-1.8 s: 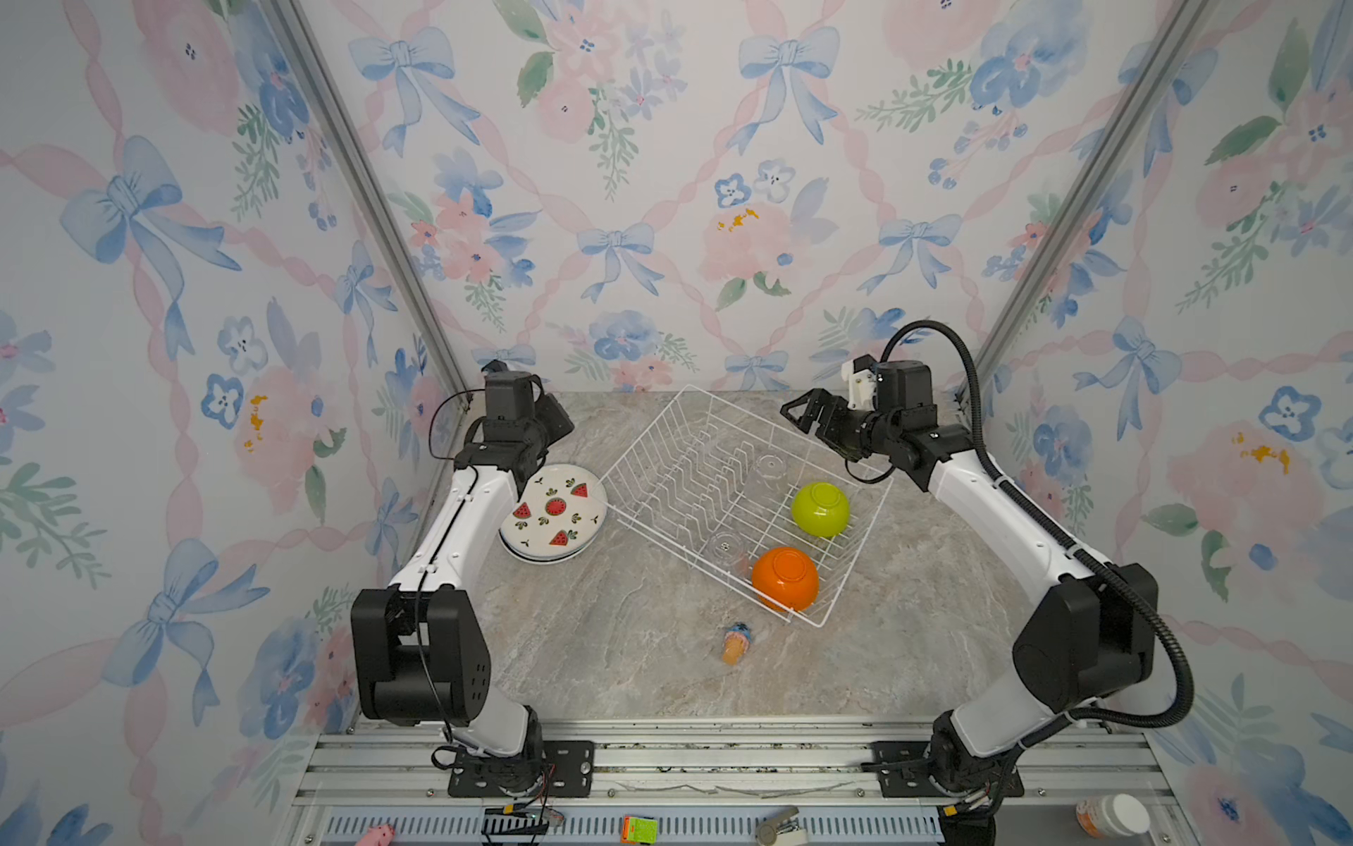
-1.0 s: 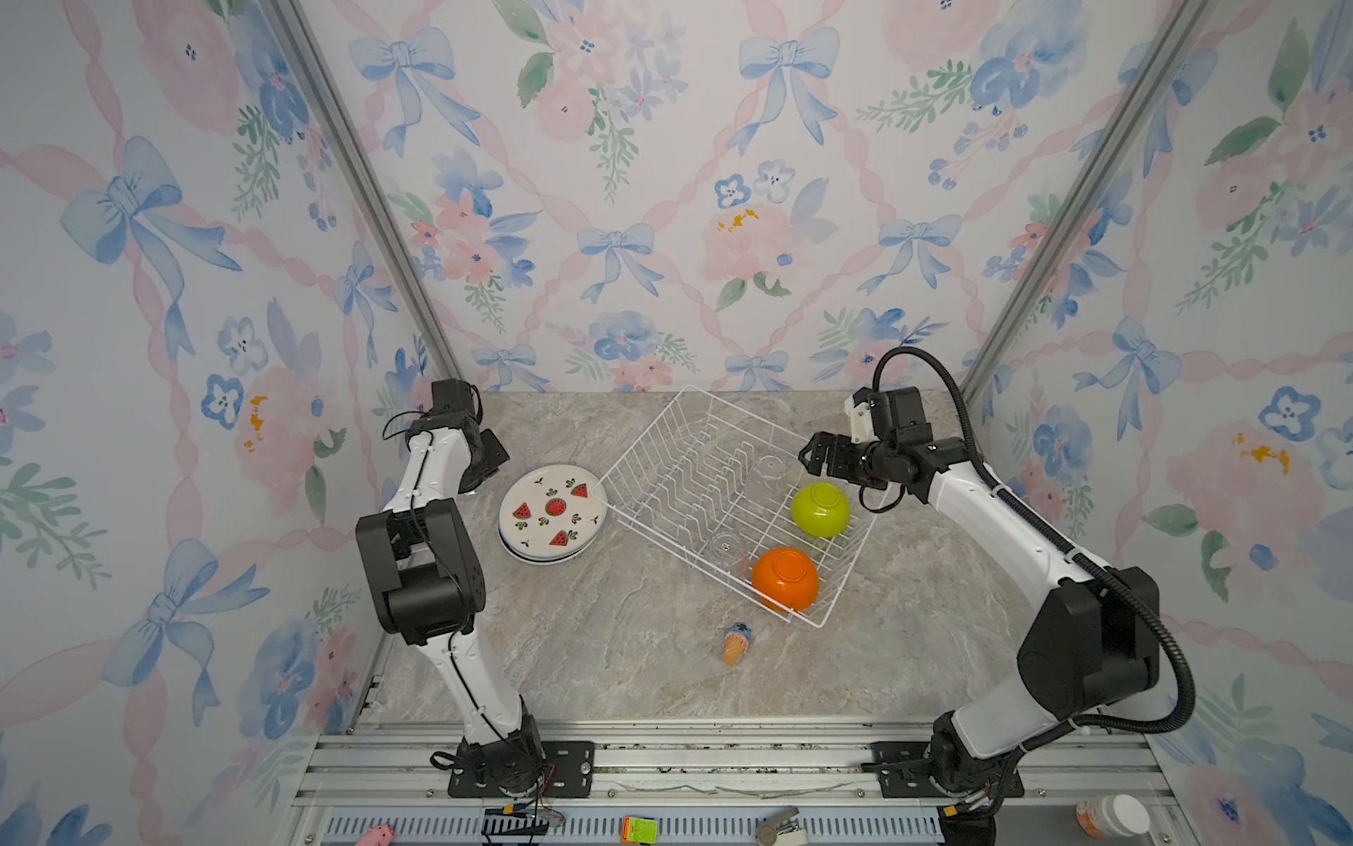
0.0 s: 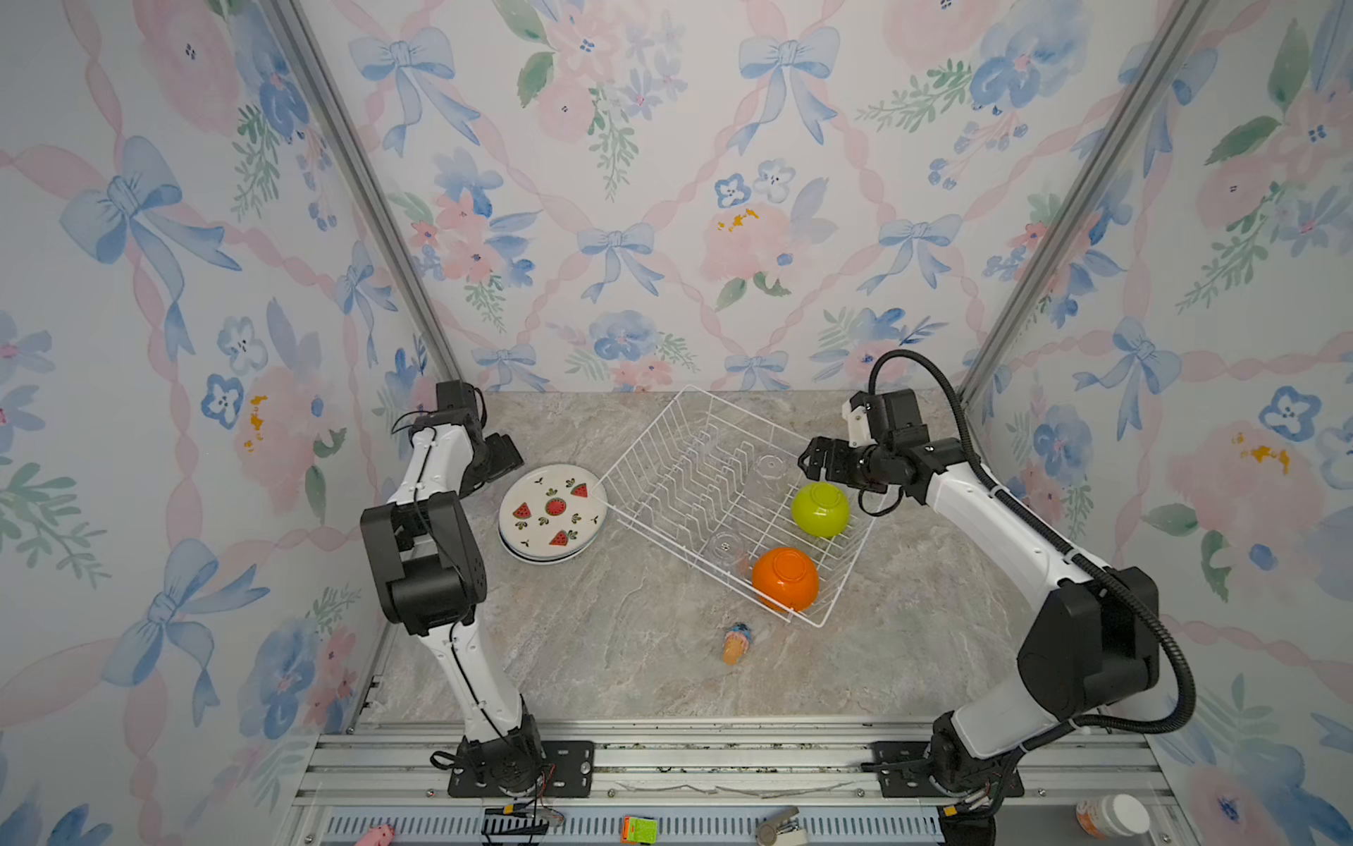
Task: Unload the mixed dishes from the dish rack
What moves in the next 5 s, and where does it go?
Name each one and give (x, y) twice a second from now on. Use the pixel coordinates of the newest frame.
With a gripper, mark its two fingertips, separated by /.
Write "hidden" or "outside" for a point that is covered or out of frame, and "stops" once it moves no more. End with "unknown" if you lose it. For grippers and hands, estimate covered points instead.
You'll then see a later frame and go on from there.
clear glass cup: (769, 474) (769, 474) (769, 474) (769, 474) (769, 474) (769, 474) (768, 472) (766, 455) (767, 435) (762, 422) (746, 417)
robot's left gripper: (476, 487)/(514, 465) (484, 473)/(532, 448) (523, 493)/(572, 472) (607, 484)/(654, 482) (610, 486)/(658, 485) (610, 486)/(658, 485) (609, 488)/(657, 486) (615, 491)/(662, 486) (647, 482)/(688, 479) (696, 452)/(734, 457) (727, 445)/(757, 451)
robot's right gripper: (799, 462)/(844, 472) (799, 468)/(847, 476) (747, 498)/(794, 498) (752, 497)/(802, 495) (758, 467)/(801, 470) (751, 460)/(791, 463) (751, 464)/(786, 466) (756, 458)/(790, 461) (769, 426)/(801, 435) (761, 415)/(785, 430) (746, 409)/(766, 424)

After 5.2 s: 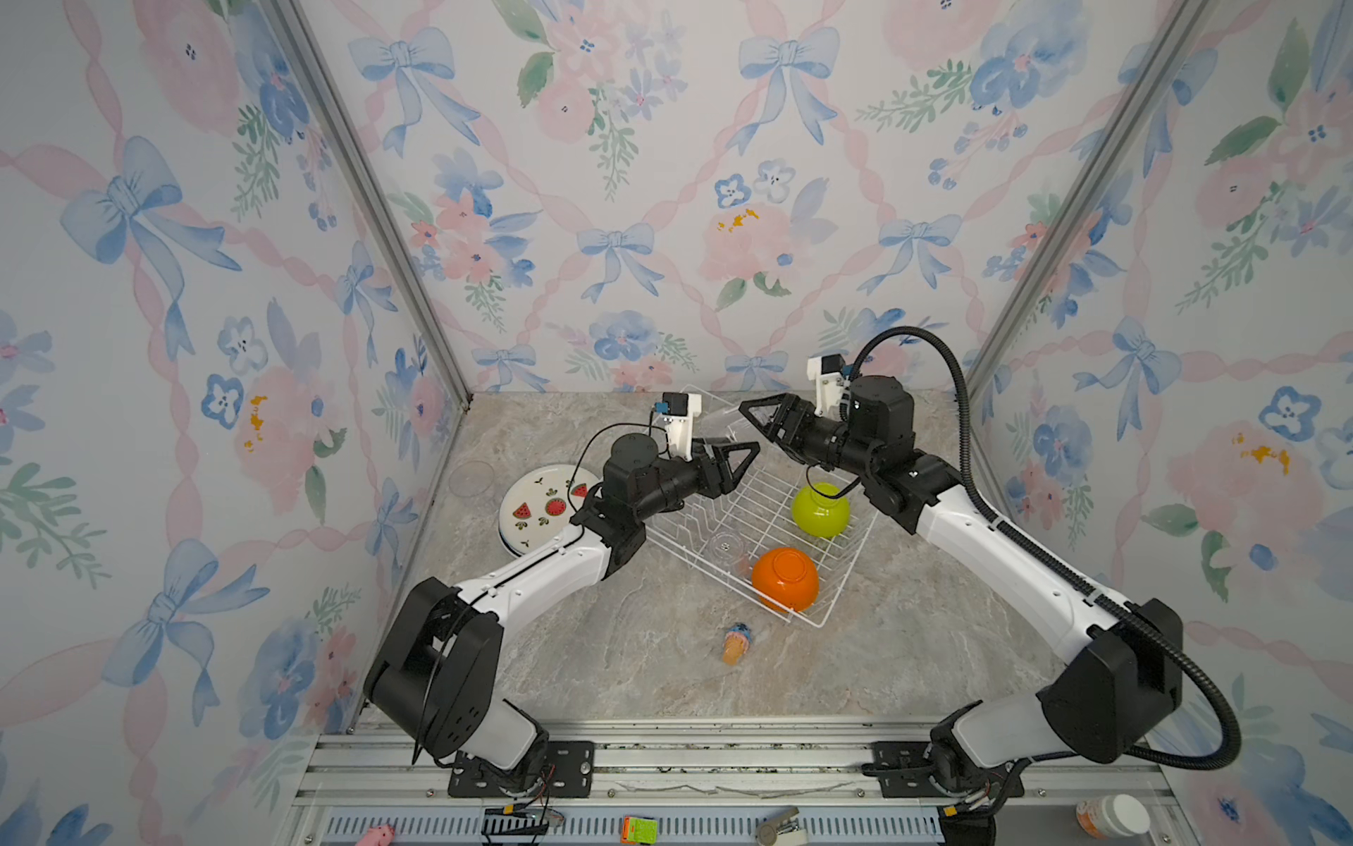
clear glass cup: (740, 415) (731, 419) (729, 419) (723, 419) (702, 424) (644, 448) (562, 492) (503, 516) (480, 523) stops
robot's left gripper: (734, 442)/(757, 447) (743, 439)/(746, 441) (742, 440)/(744, 441) (736, 439)/(738, 440) (726, 446)/(729, 446) (649, 441)/(652, 441) (571, 496)/(574, 495) (501, 518)/(504, 516) (491, 532)/(495, 530) stops
robot's right gripper: (741, 407)/(760, 423) (731, 399)/(744, 419) (732, 401)/(746, 424) (727, 412)/(753, 435) (739, 416)/(768, 437) (776, 449)/(823, 459) (784, 481)/(834, 480) (791, 503)/(840, 502) (803, 504)/(851, 505) stops

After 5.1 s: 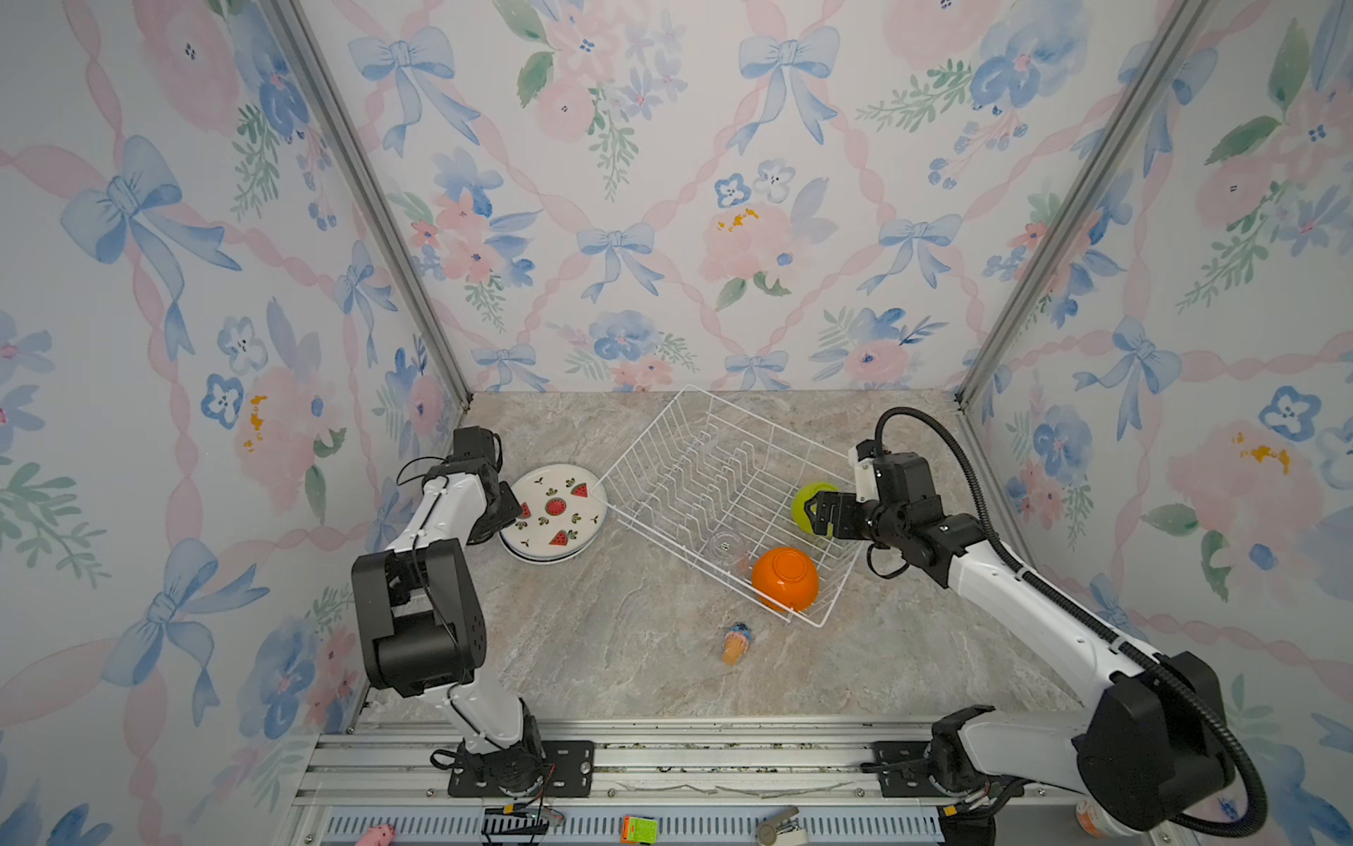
clear glass cup: (725, 546) (725, 546) (725, 546) (725, 546) (725, 546) (725, 546) (725, 546) (725, 546) (728, 541) (738, 522) (751, 494)
robot's left gripper: (485, 531)/(500, 522) (465, 530)/(515, 504) (484, 496)/(536, 469) (560, 501)/(613, 483) (563, 492)/(615, 474) (567, 482)/(618, 465) (570, 481)/(619, 463) (571, 483)/(621, 466) (574, 484)/(623, 467) stops
robot's right gripper: (806, 506)/(854, 510) (803, 509)/(850, 511) (757, 540)/(803, 535) (720, 544)/(767, 537) (702, 549)/(752, 541) (700, 552)/(752, 544) (700, 550)/(752, 543) (707, 550)/(753, 543) (711, 549)/(749, 544) (734, 519)/(771, 522) (746, 493)/(781, 502)

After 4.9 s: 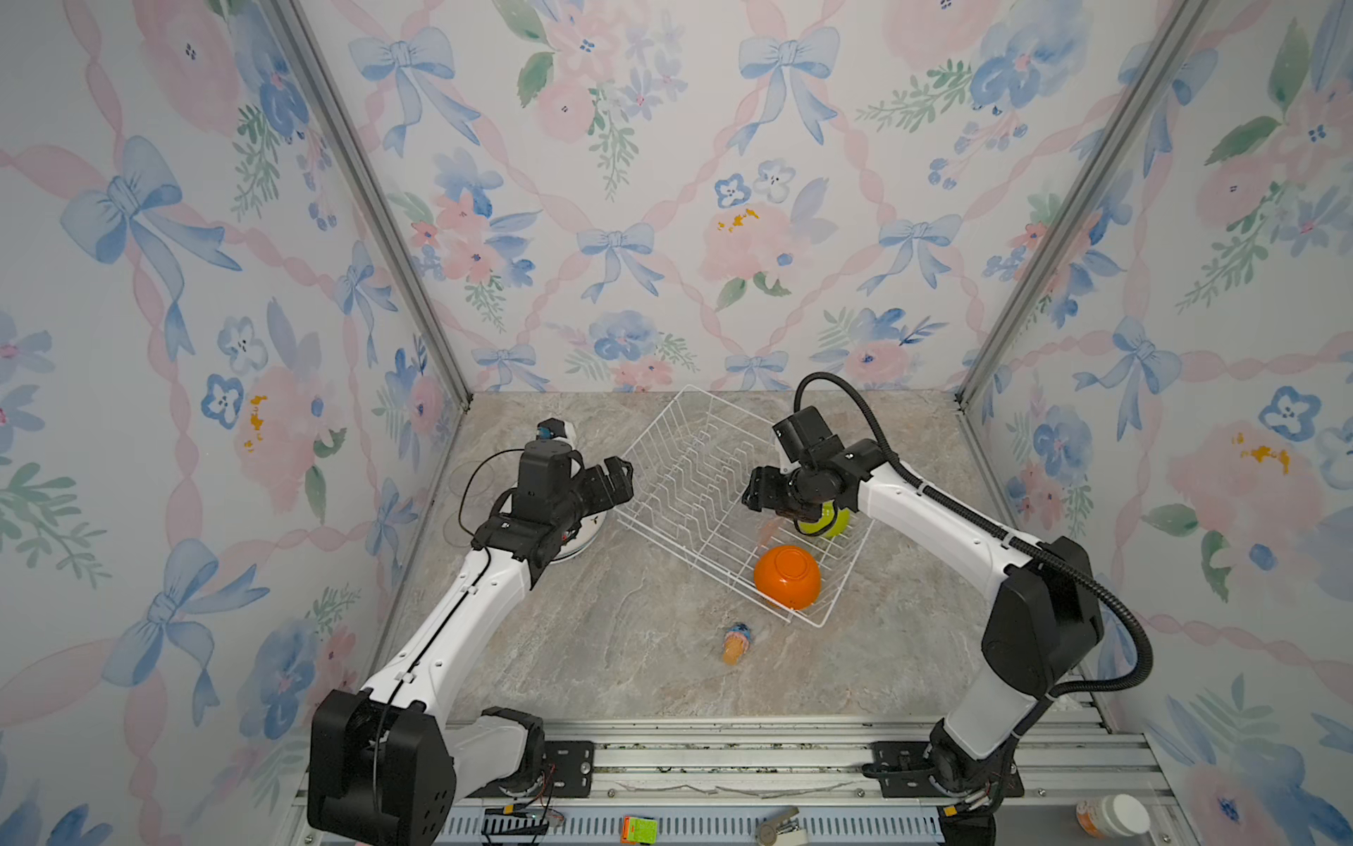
clear glass cup: (751, 499) (753, 474) (744, 444) (744, 427) (742, 419) (738, 417) (736, 417) (733, 418) (723, 421) (687, 423) (616, 415)
robot's left gripper: (583, 484)/(630, 467) (605, 472)/(649, 461) (651, 460)/(687, 460) (686, 460)/(715, 462) (709, 455)/(731, 456) (734, 444)/(748, 447) (744, 441)/(750, 442) (751, 442)/(753, 442) (742, 445)/(744, 445) (702, 419)/(705, 418) (607, 409)/(610, 408)
robot's right gripper: (745, 499)/(780, 507) (750, 473)/(783, 484) (746, 442)/(776, 456) (751, 423)/(778, 440) (747, 416)/(772, 436) (741, 415)/(764, 435) (737, 407)/(756, 428) (730, 418)/(755, 448) (737, 424)/(766, 449) (775, 445)/(816, 461) (801, 482)/(849, 493)

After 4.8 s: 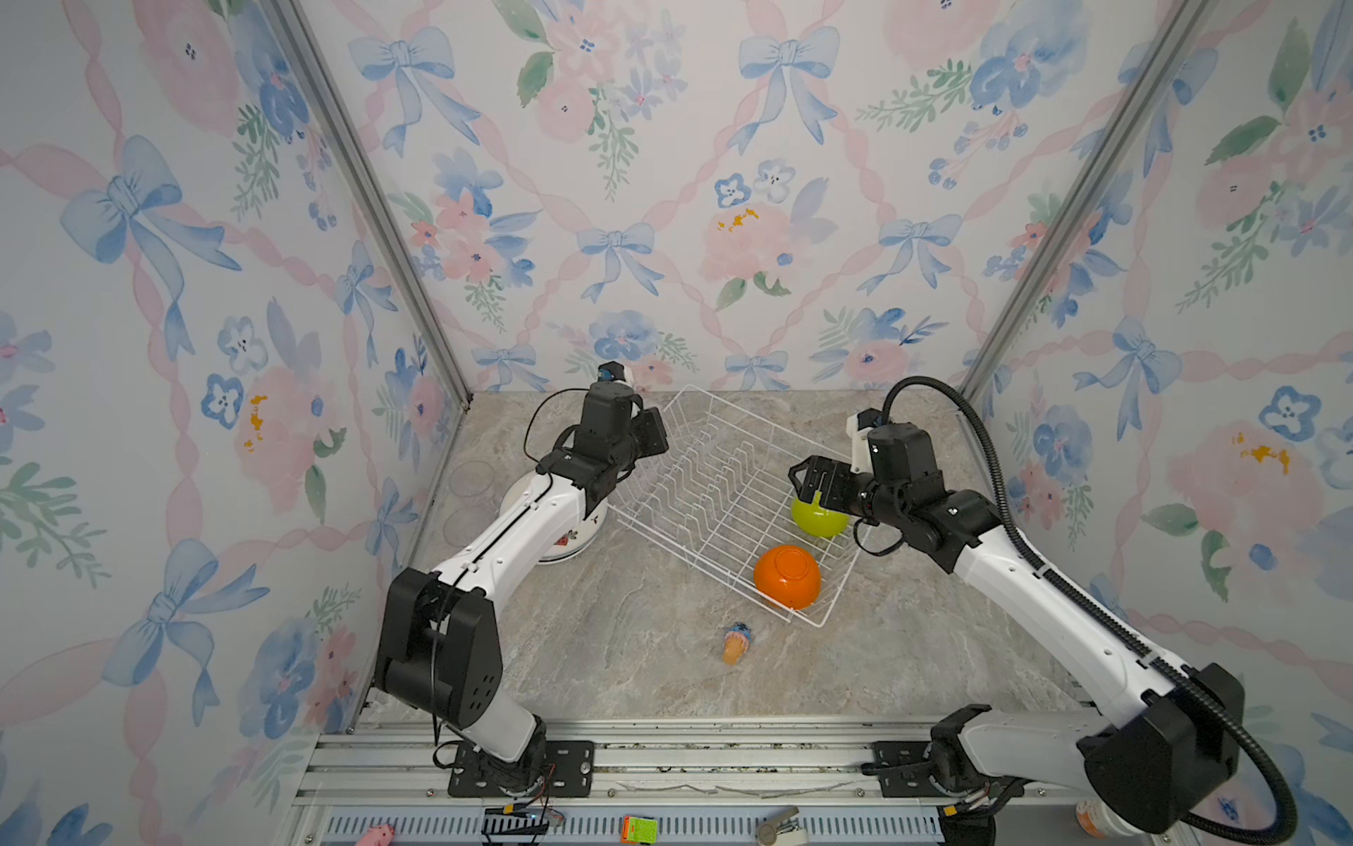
clear glass cup: (651, 421) (562, 406) (535, 419) (516, 433) (510, 442) stops
lime green bowl: (820, 508) (820, 508) (820, 508) (820, 508) (820, 508) (820, 508) (820, 508) (820, 508) (820, 508) (817, 502) (804, 481)
robot's left gripper: (655, 421)/(658, 420) (556, 397)/(559, 395) (536, 417)/(538, 415) (528, 421)/(531, 420) (529, 441)/(532, 440) (512, 447)/(542, 437) (505, 436)/(550, 419) (551, 392)/(604, 381) (646, 427)/(701, 426) (684, 450)/(736, 453) (687, 451)/(740, 453)
robot's right gripper: (791, 473)/(837, 485) (806, 494)/(854, 505) (814, 508)/(863, 518) (820, 516)/(869, 527) (821, 520)/(870, 531) (820, 527)/(870, 538) (825, 522)/(875, 534) (852, 522)/(905, 537) (837, 530)/(875, 544) (850, 539)/(855, 541) (843, 504)/(846, 504)

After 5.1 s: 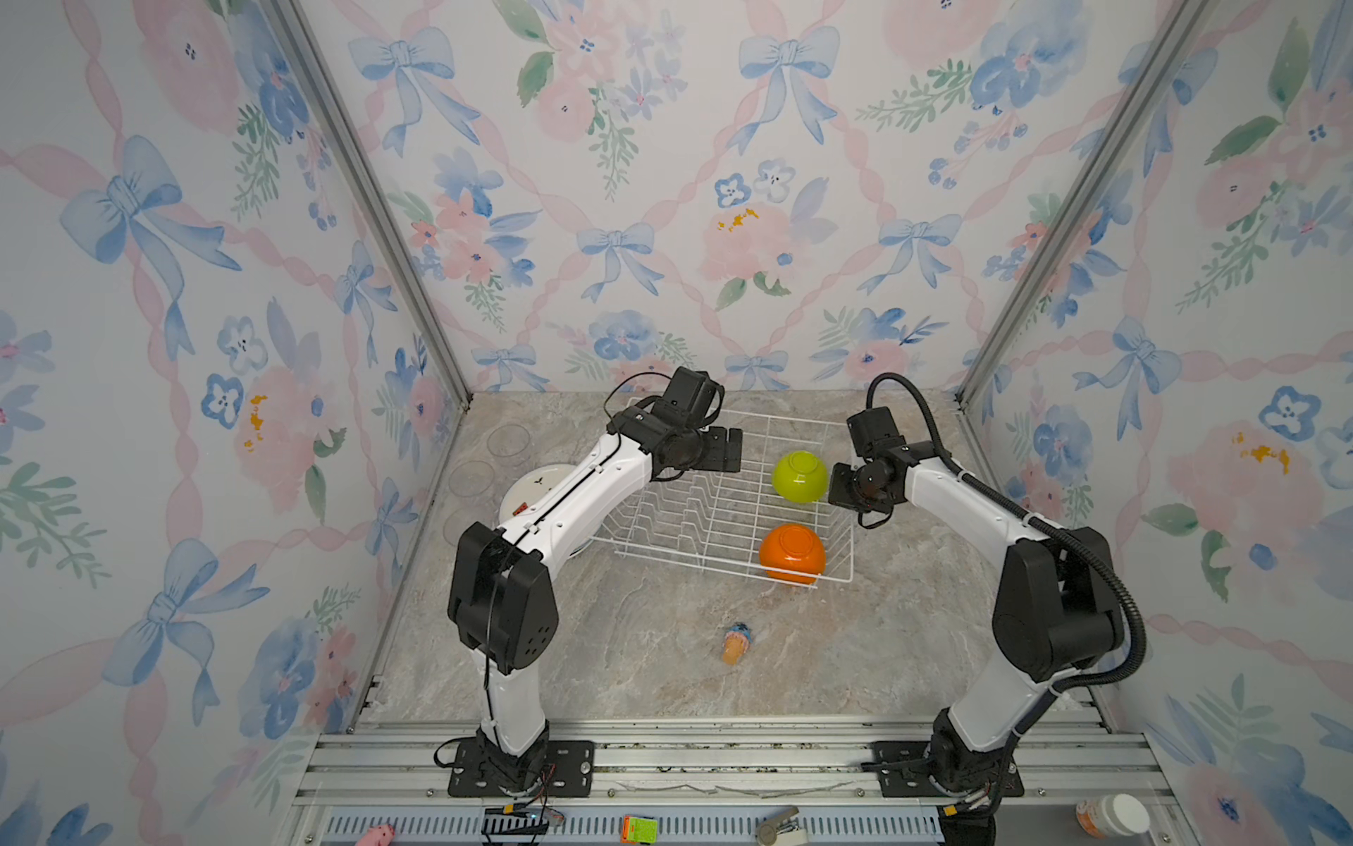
white wire dish rack: (729, 491) (757, 486) (778, 489) (778, 489) (775, 486) (767, 478) (751, 474) stops
lime green bowl: (801, 476) (827, 472) (846, 476) (846, 476) (841, 473) (829, 465) (795, 450) (780, 446) stops
orange bowl: (793, 552) (820, 548) (837, 550) (837, 550) (834, 547) (825, 539) (805, 529) stops
robot's left gripper: (688, 451)/(740, 453) (692, 453)/(744, 455) (715, 465)/(767, 469) (745, 479)/(795, 481) (748, 478)/(798, 480) (748, 478)/(798, 480) (747, 481)/(797, 482) (748, 489)/(797, 490) (750, 498)/(798, 496) (757, 524)/(801, 513) (769, 522)/(810, 507)
robot's right gripper: (843, 498)/(846, 499) (874, 495)/(877, 496) (881, 488)/(913, 494) (872, 497)/(909, 508) (865, 516)/(889, 523) (866, 505)/(869, 505) (853, 492)/(856, 492) (841, 481)/(846, 480) (839, 484)/(881, 479) (855, 460)/(909, 465) (855, 495)/(908, 505)

